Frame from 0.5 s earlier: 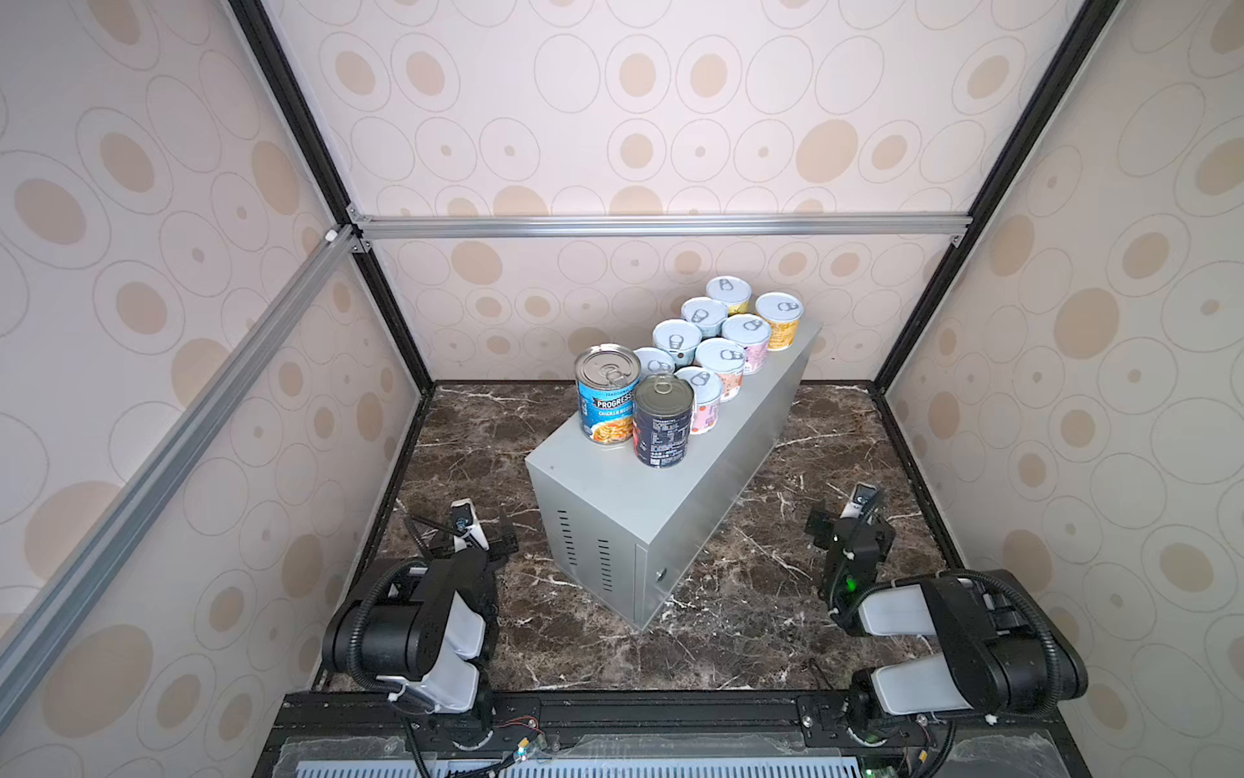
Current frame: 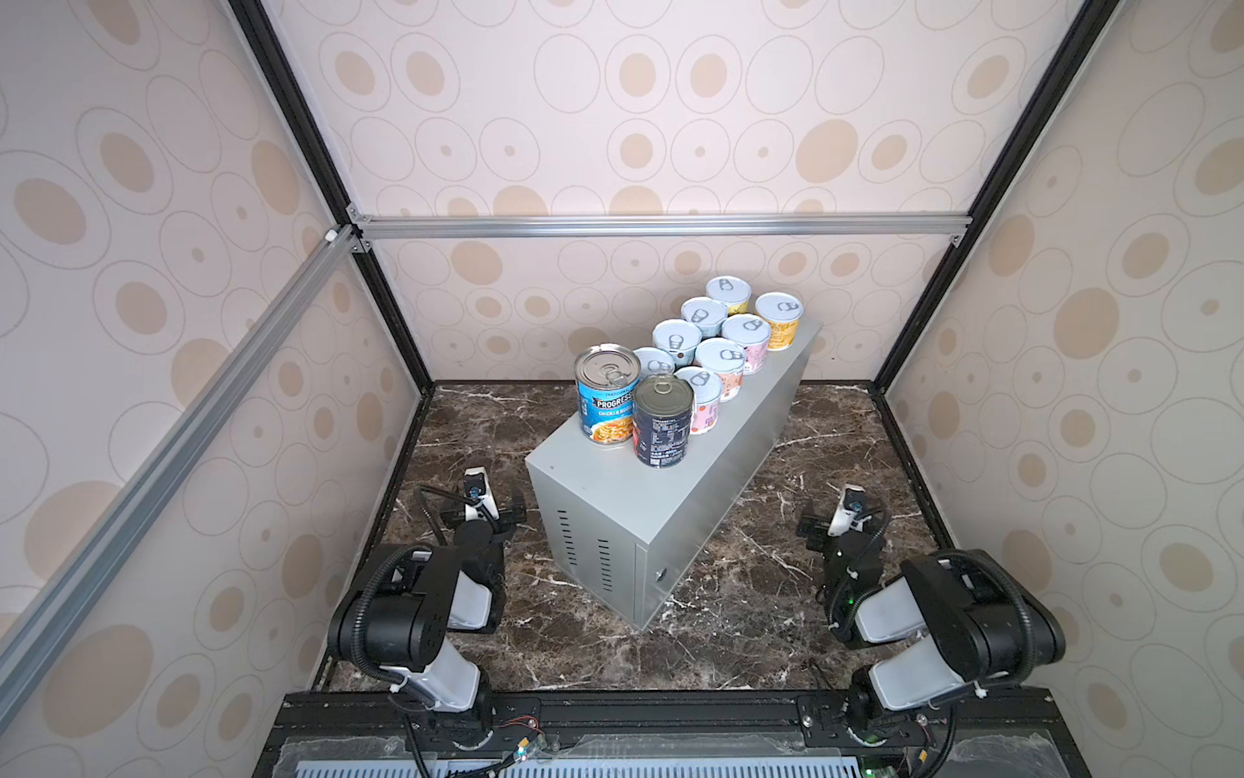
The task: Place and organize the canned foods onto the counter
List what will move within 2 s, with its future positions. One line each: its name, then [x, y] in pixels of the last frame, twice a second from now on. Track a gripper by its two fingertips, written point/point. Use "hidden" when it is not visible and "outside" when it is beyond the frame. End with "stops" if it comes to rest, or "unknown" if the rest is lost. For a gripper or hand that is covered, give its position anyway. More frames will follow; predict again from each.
robot's right gripper: [808, 499]/[859, 507] [792, 476]/[841, 478] stops

